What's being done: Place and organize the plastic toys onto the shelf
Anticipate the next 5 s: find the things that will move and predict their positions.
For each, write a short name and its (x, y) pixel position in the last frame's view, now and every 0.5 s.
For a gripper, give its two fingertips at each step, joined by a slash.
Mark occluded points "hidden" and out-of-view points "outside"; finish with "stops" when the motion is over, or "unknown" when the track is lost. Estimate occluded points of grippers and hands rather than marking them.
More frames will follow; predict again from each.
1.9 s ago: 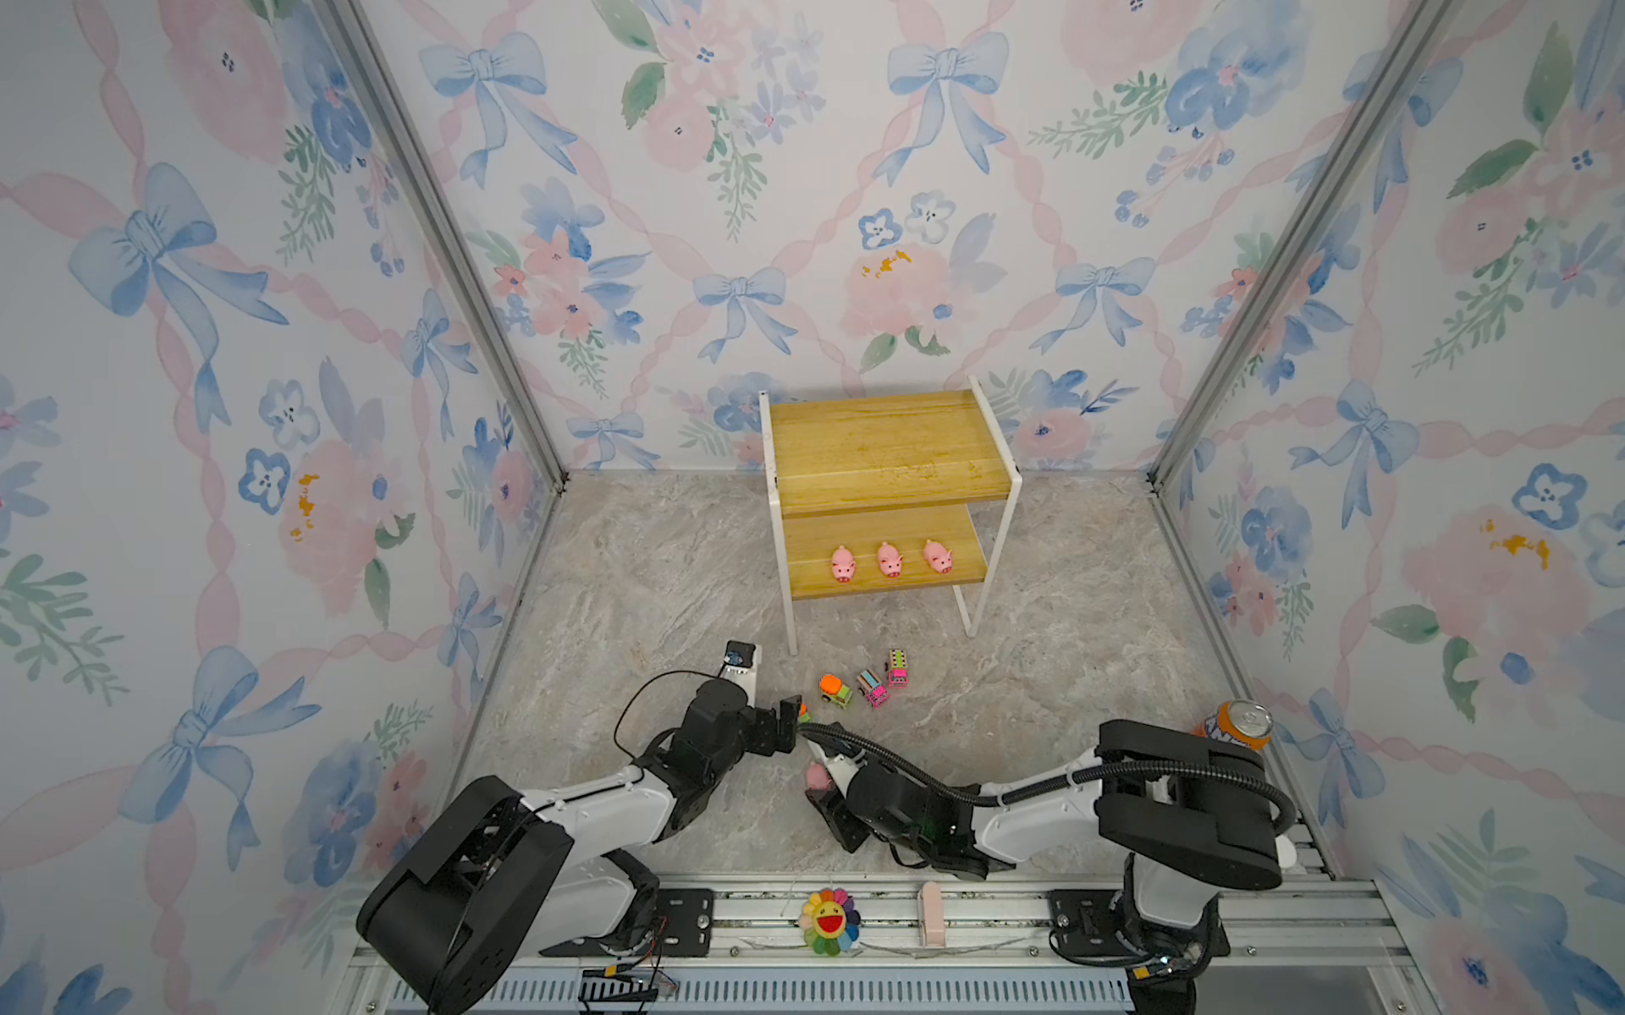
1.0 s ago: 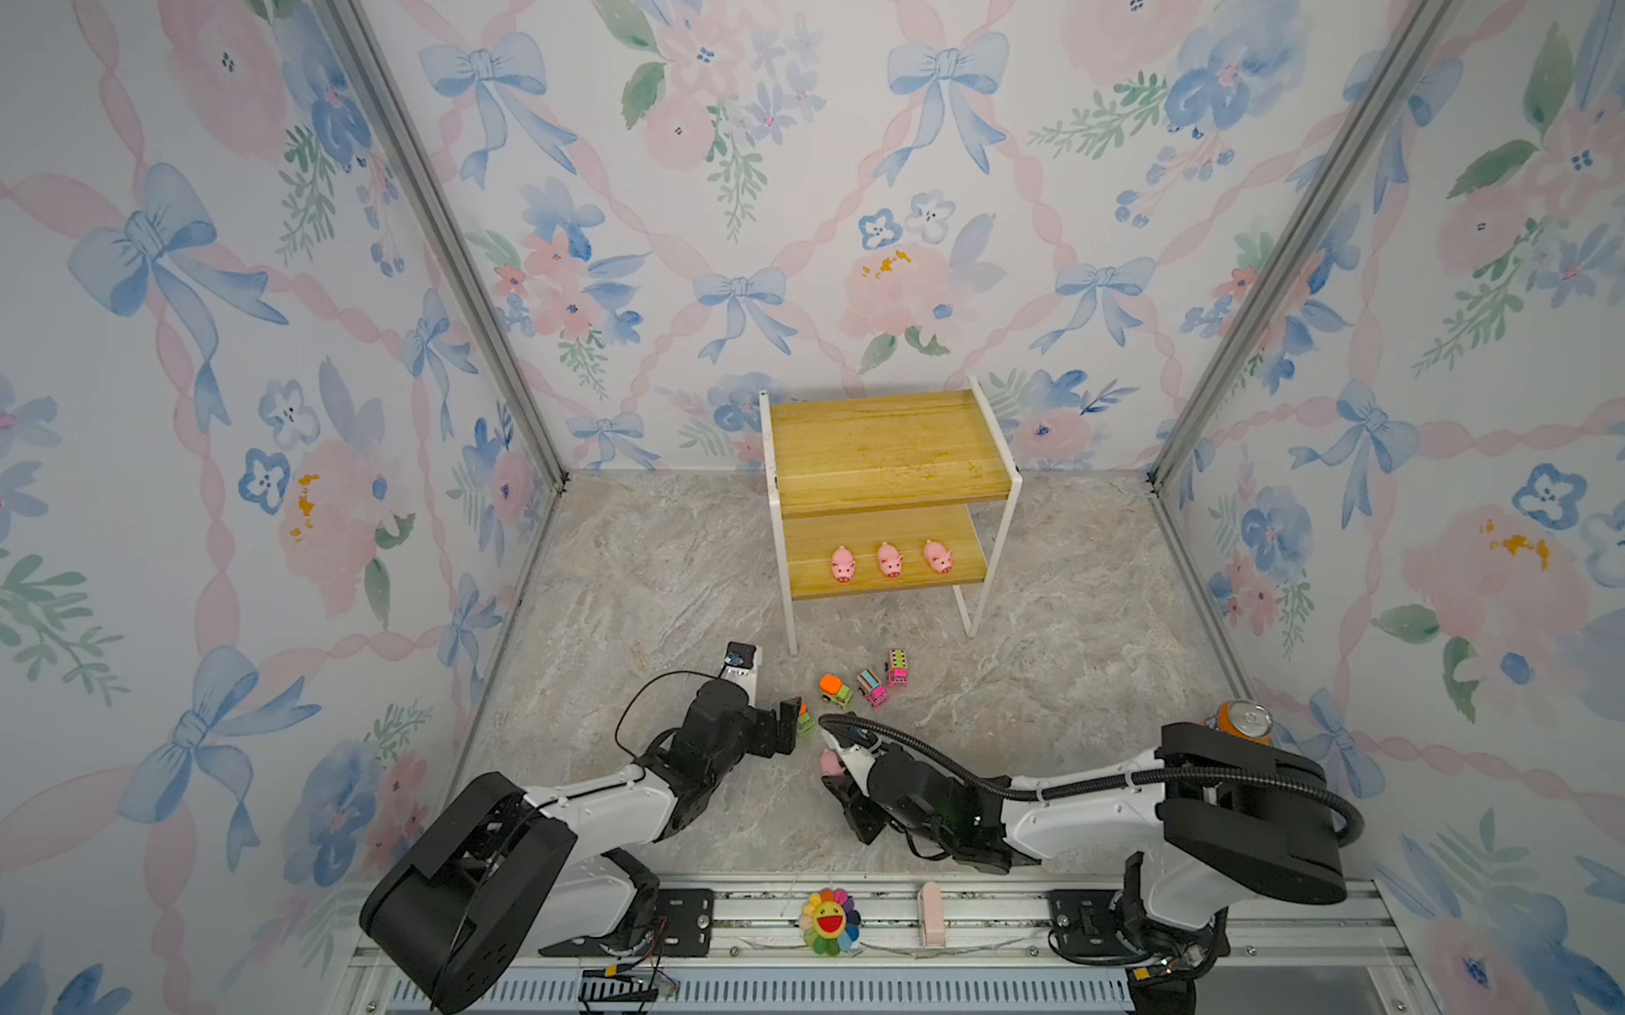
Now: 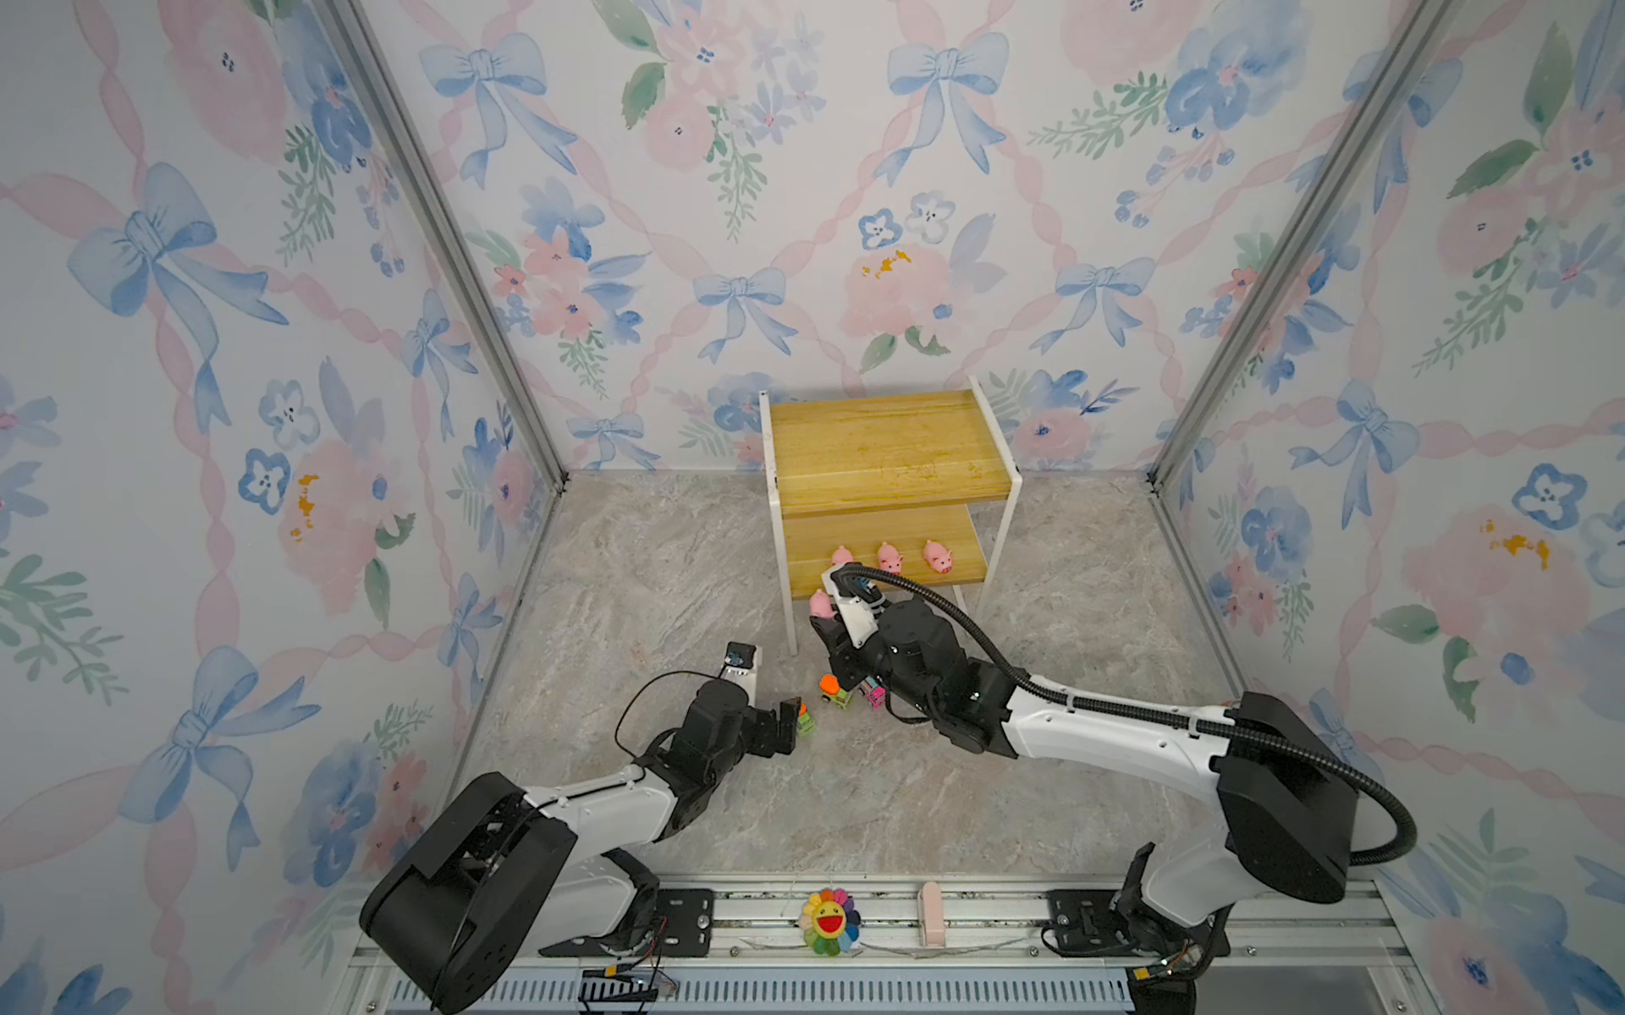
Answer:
pink toy pig: (823, 604) (811, 581) (807, 577) stops
right gripper: (812, 622)/(838, 606) (799, 595)/(826, 583) (794, 591)/(819, 578) (793, 586)/(819, 574) (797, 580)/(822, 569) (793, 579)/(819, 566) (794, 577)/(820, 566) (795, 579)/(821, 568) (795, 579)/(824, 568) (798, 585)/(831, 572) (819, 617)/(849, 603)

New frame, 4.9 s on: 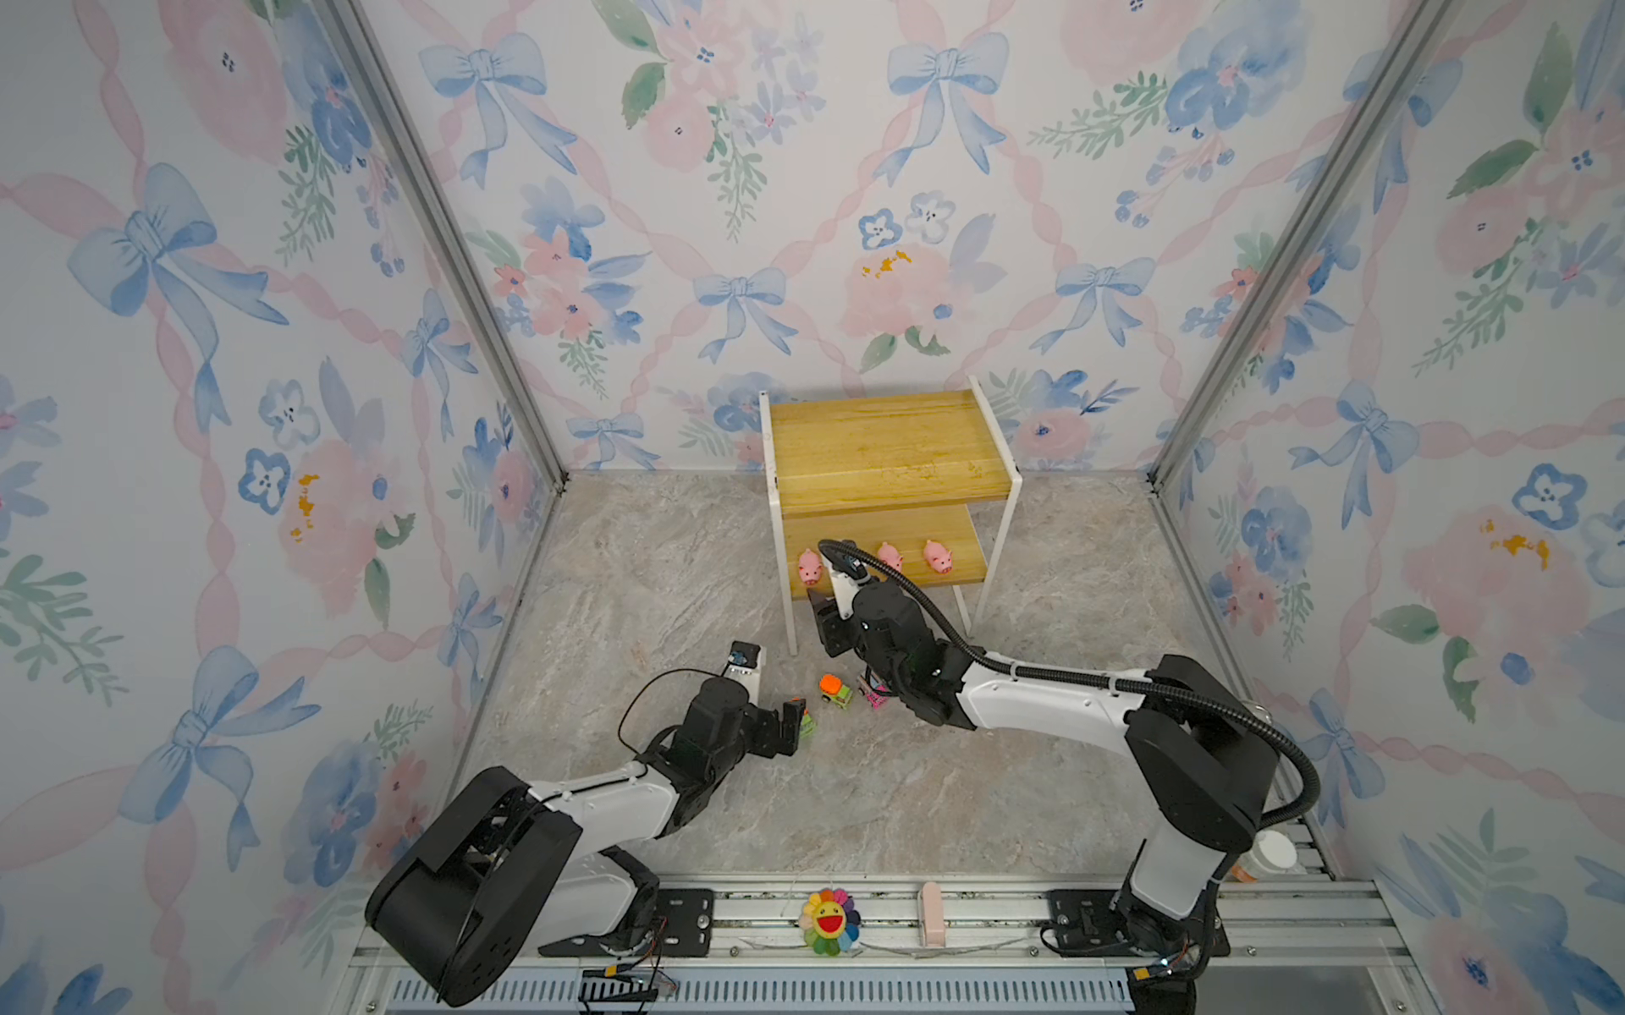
pink and green toy truck: hidden hidden (896, 667) (896, 667) (896, 667) (896, 667) (896, 667) (897, 664) (907, 625) (928, 540) (950, 454)
right gripper: (812, 601)/(843, 589) (845, 678)/(873, 662) (911, 693)/(939, 680) (899, 685)/(927, 675) (890, 672)/(918, 666) (886, 666)/(912, 662) (886, 666)/(909, 662) (888, 666)/(910, 660) (900, 631)/(920, 623) (921, 545)/(943, 536) (942, 459)/(965, 449)

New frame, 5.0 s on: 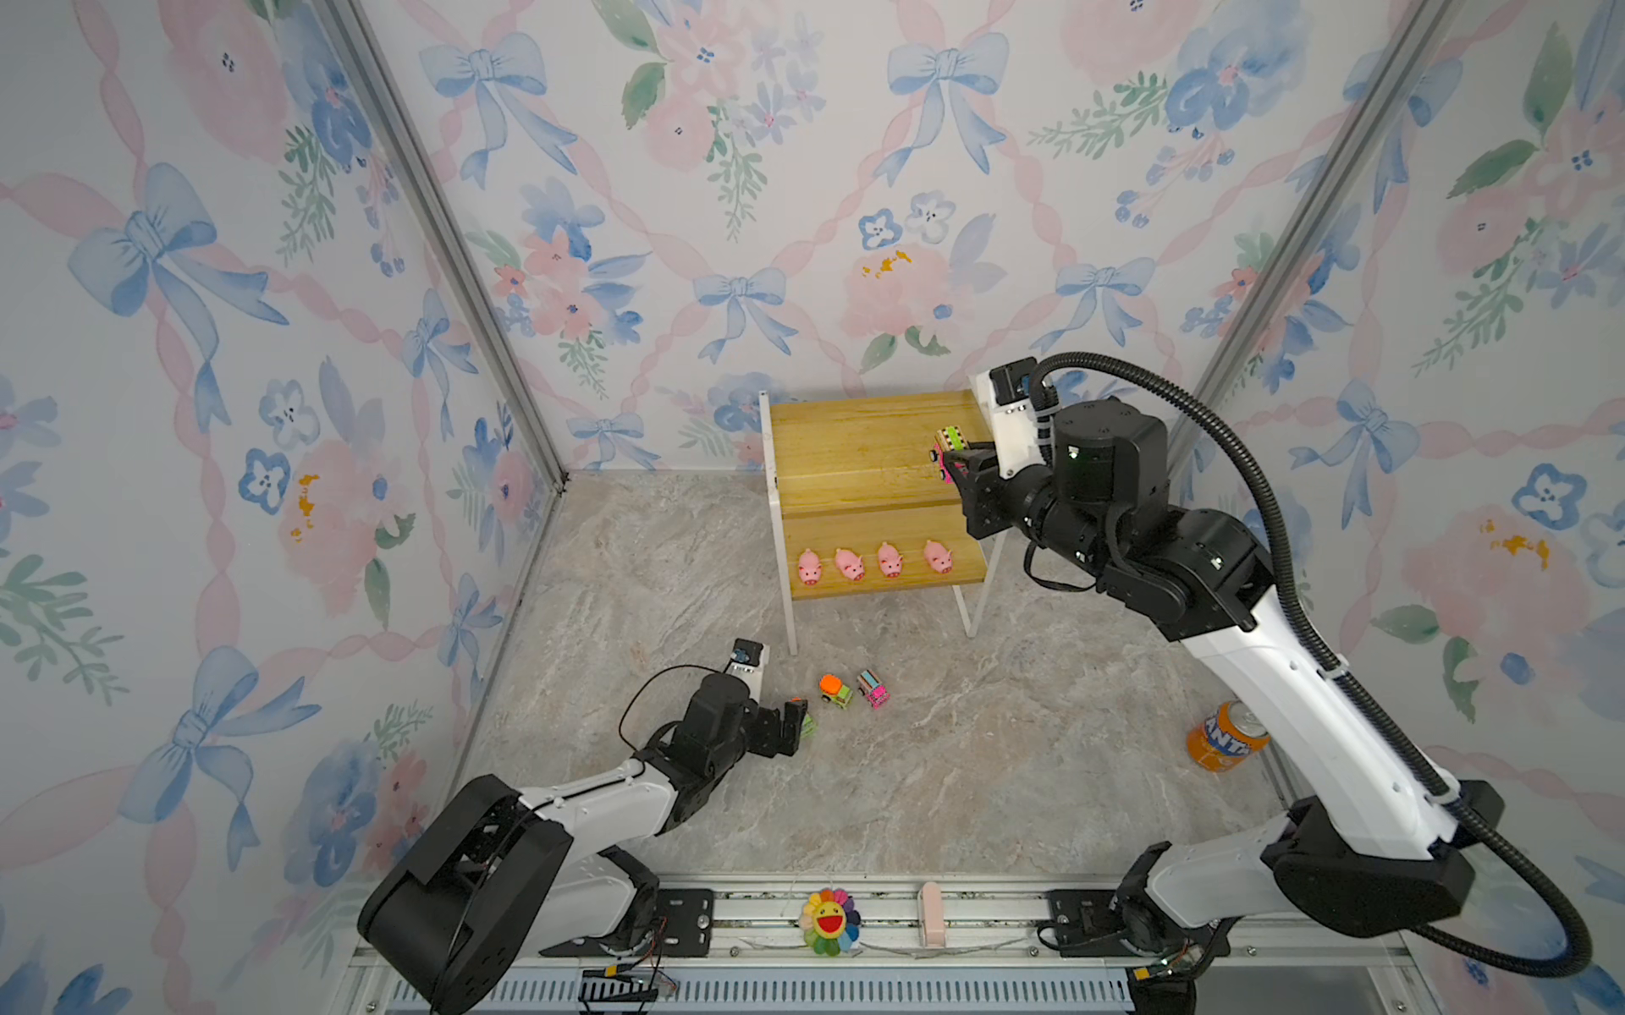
pink and green toy truck: (950, 454) (972, 424) (964, 448) stops
right gripper: (942, 459)/(965, 449) (962, 429)/(985, 424) (953, 447)/(976, 444) (947, 447)/(975, 444) (960, 441)/(990, 435) (974, 528)/(1006, 522) (929, 677)/(958, 666) (886, 713)/(914, 700) (859, 695)/(885, 682) stops

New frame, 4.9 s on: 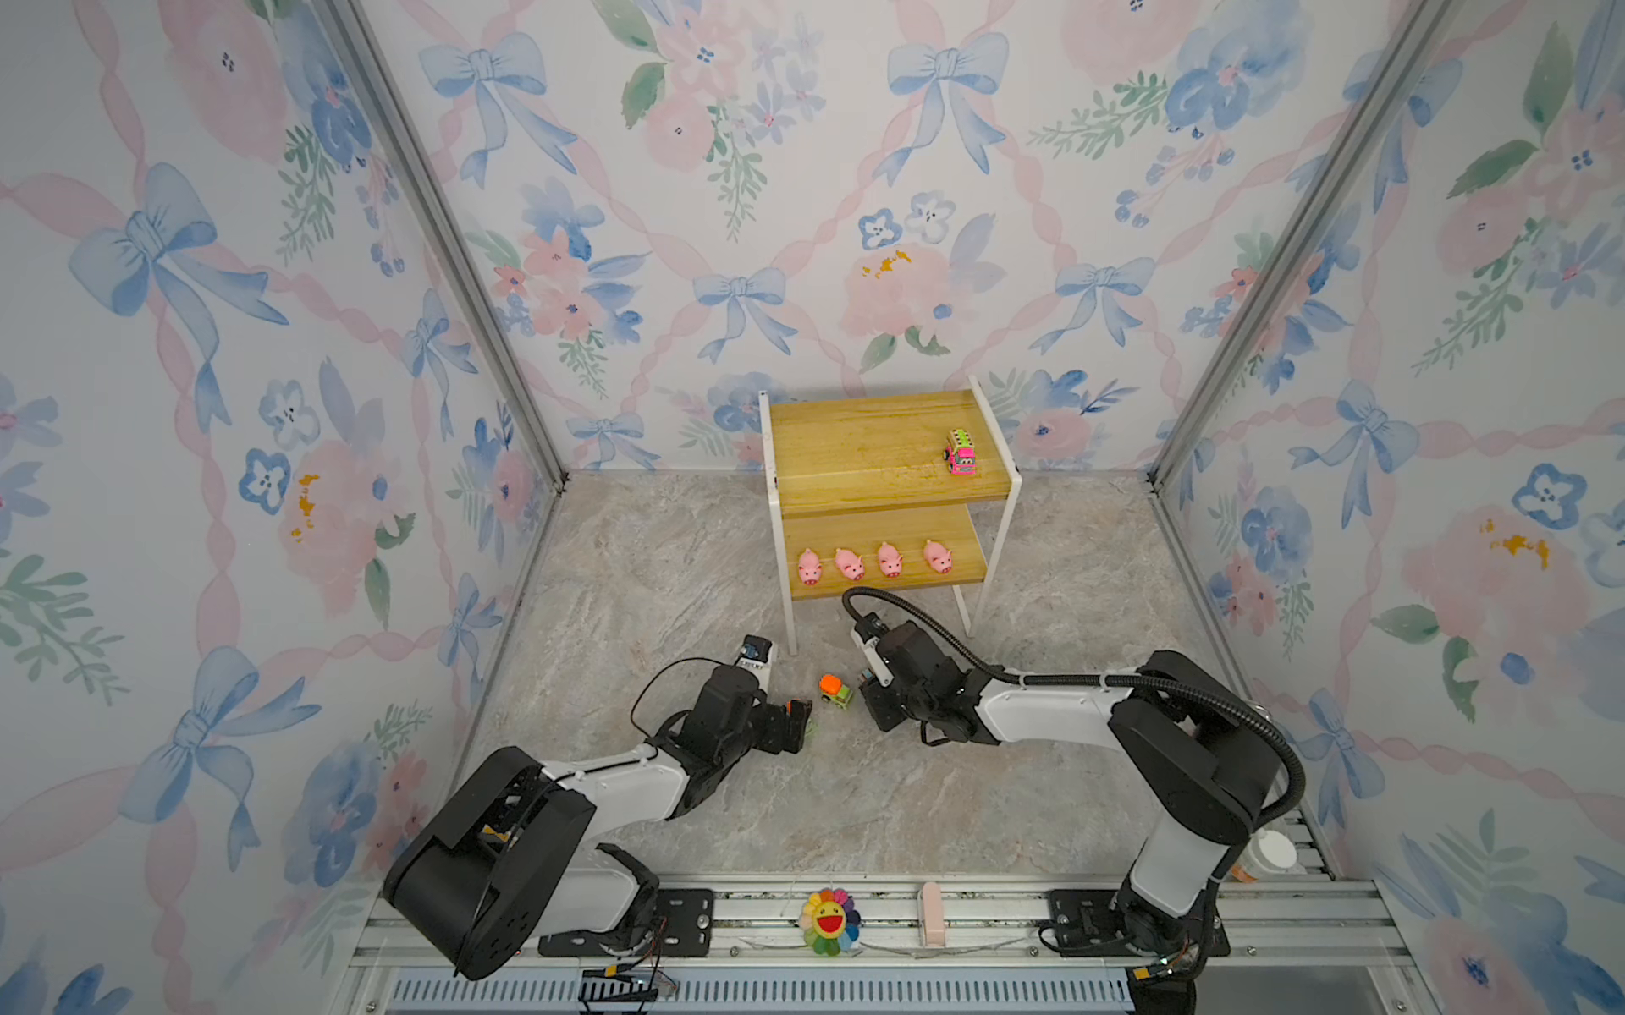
pink and blue toy truck: (871, 688) (879, 679) (889, 650) (920, 515) (938, 443) (919, 441) (899, 454) hidden (899, 454) stops
right gripper: (861, 690)/(881, 680) (868, 683)/(890, 673) (875, 656)/(900, 645) (901, 522)/(933, 509) (921, 444)/(950, 435) (907, 441)/(931, 433) (887, 454)/(911, 447) (883, 454)/(913, 445) (895, 453)/(928, 441) (895, 572)/(925, 558) (877, 730)/(902, 713)

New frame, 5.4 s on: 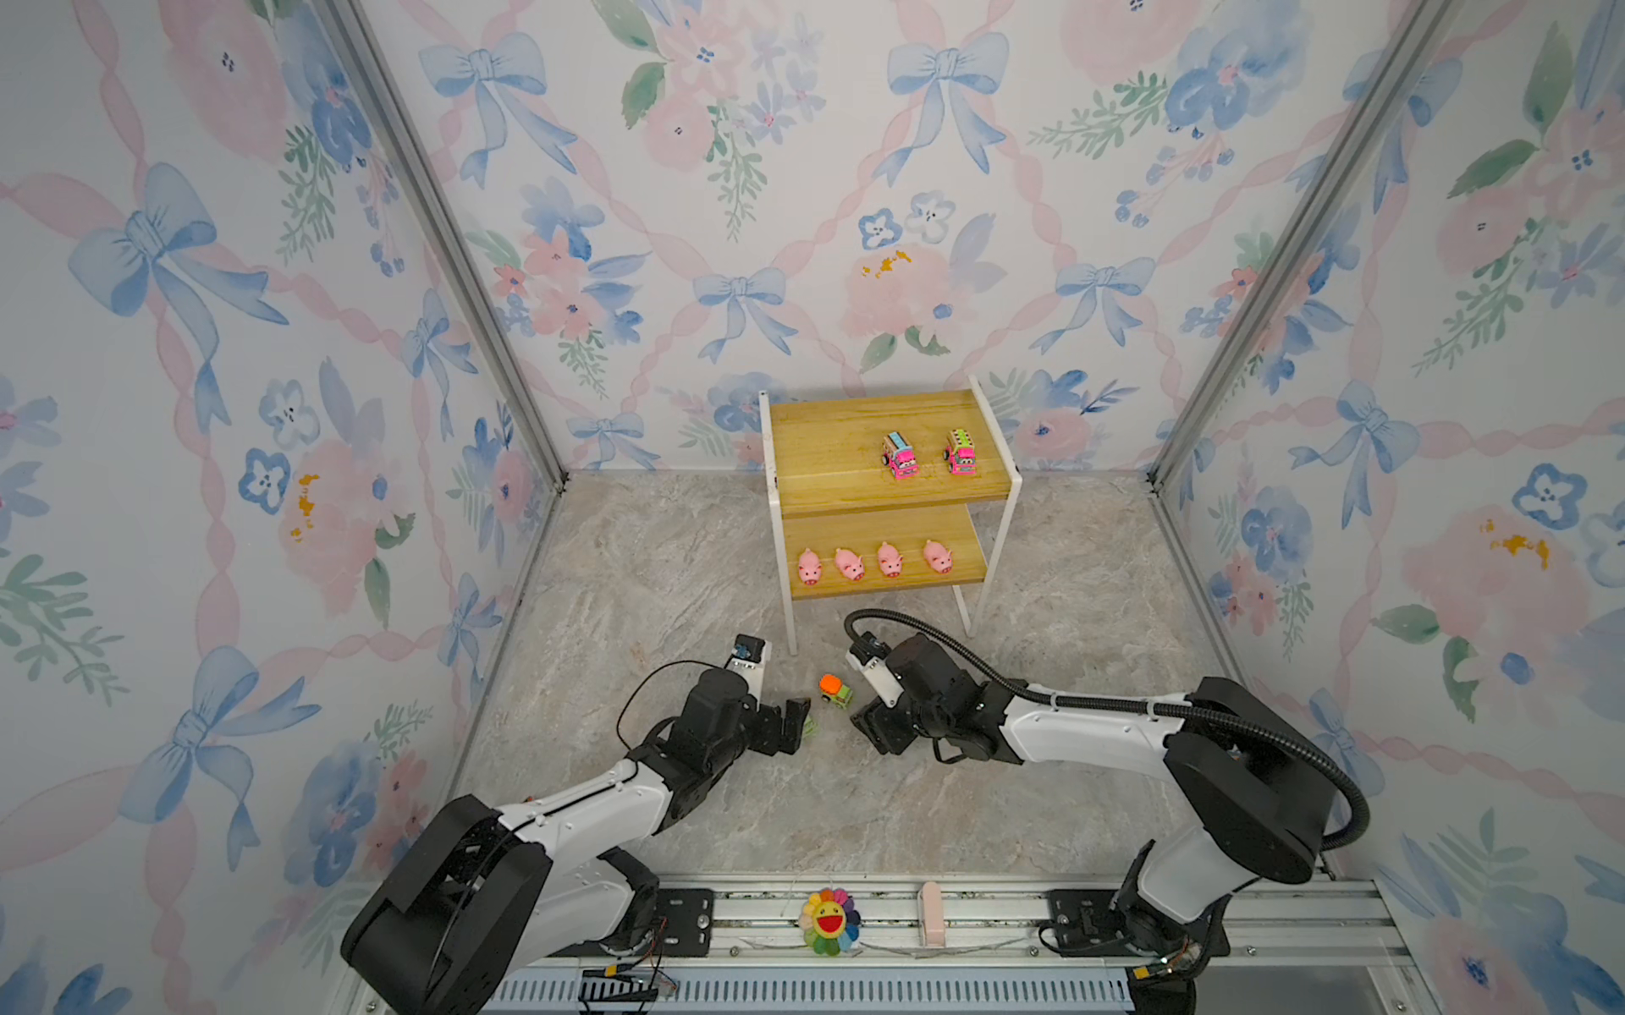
green toy mixer with orange drum: (833, 690) (833, 690) (833, 688) (835, 685) (834, 628) (847, 517) (856, 466) (858, 462) hidden hidden hidden
right gripper: (853, 718)/(876, 700) (825, 698)/(848, 680) (823, 695)/(843, 680) (825, 693)/(845, 680) (820, 638)/(846, 621) (827, 525)/(859, 509) (840, 469)/(869, 459) (845, 461)/(871, 453) (842, 456)/(870, 450) (839, 452)/(869, 447) (857, 494)/(890, 488)

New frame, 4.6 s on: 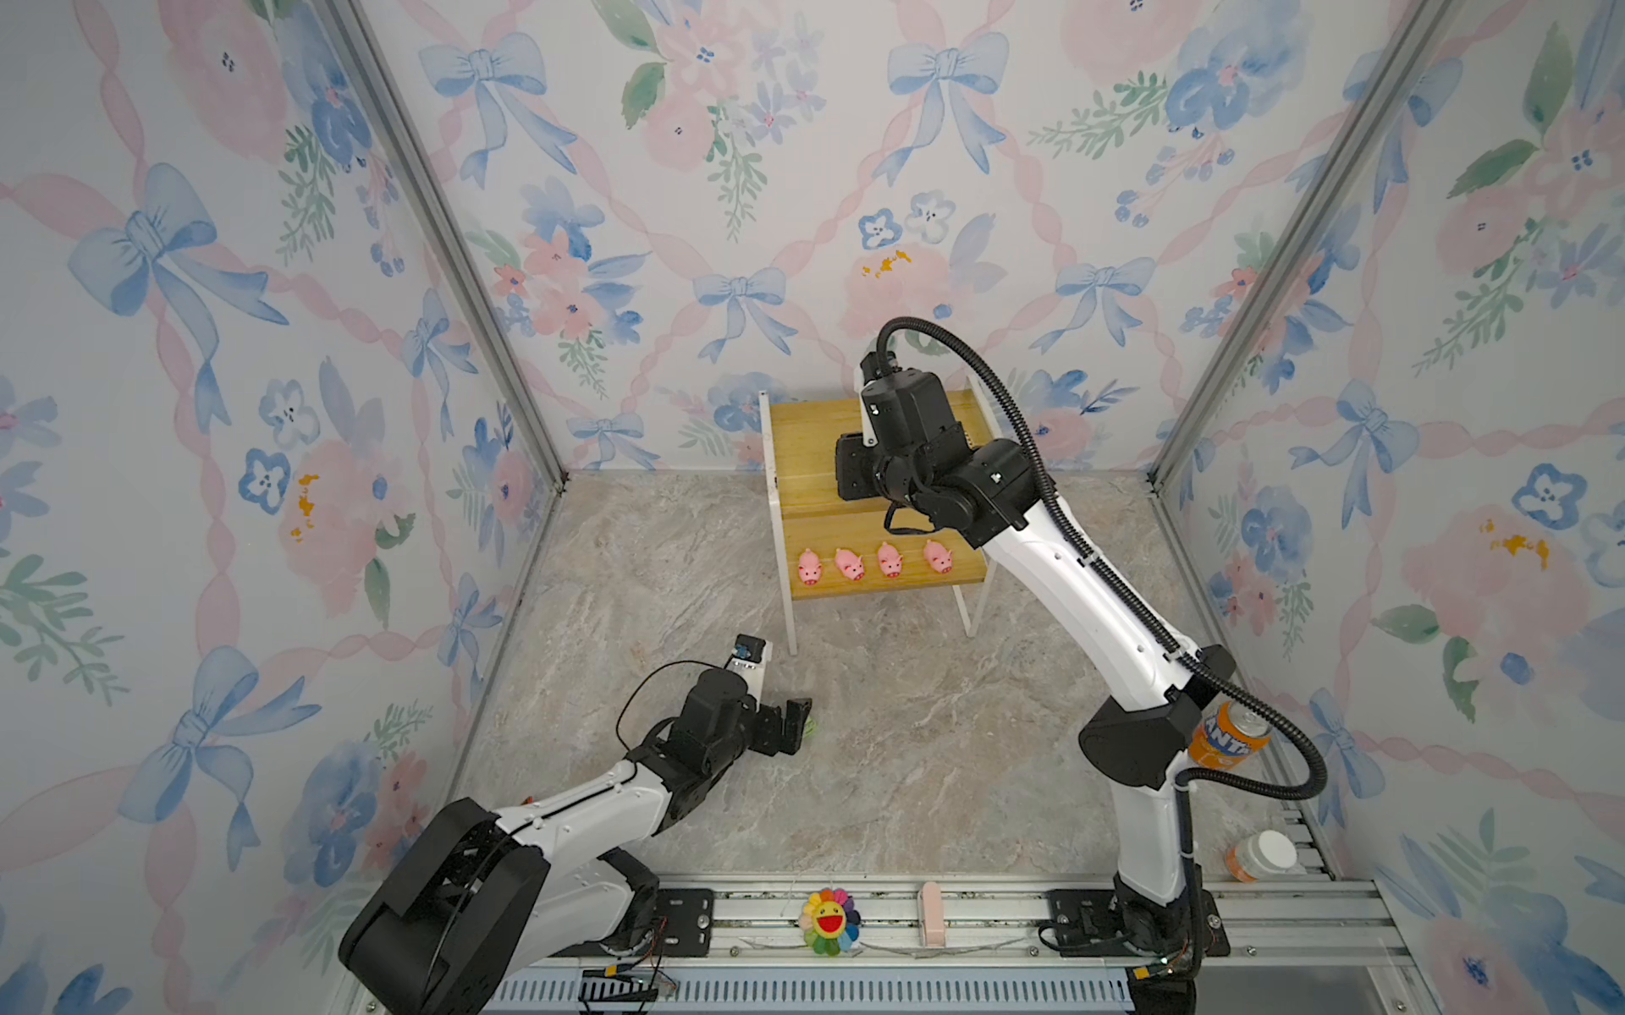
green and orange toy dump truck: (800, 716) (800, 716) (800, 716) (800, 716) (800, 716) (800, 716) (799, 716) (797, 716) (794, 715) (793, 709) (808, 683)
right gripper: (838, 452)/(868, 447) (861, 505)/(896, 498) (885, 559)/(923, 550) (894, 618)/(932, 607) (843, 703)/(872, 686) (804, 745)/(828, 726) (787, 728)/(813, 711) (783, 722)/(809, 708) (781, 720)/(804, 707) (781, 715)/(804, 702) (796, 693)/(821, 678)

